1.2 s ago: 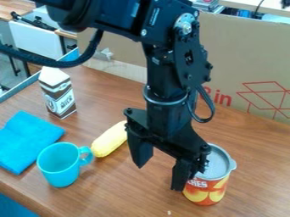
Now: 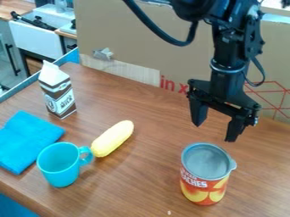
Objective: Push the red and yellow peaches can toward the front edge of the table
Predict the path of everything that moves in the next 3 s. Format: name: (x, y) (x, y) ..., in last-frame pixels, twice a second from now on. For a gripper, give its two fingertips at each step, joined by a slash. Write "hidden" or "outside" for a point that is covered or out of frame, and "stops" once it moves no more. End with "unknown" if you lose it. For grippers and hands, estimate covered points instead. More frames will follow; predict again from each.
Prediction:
red and yellow peaches can: (206, 174) (202, 177) (195, 184) (186, 198) (176, 212) (174, 215) (174, 215)
black robot gripper: (197, 126)/(230, 141) (190, 148)/(223, 164) (183, 167)/(216, 184) (176, 181)/(210, 200) (169, 195)/(205, 215) (171, 193)/(206, 214) (172, 166)/(207, 185)

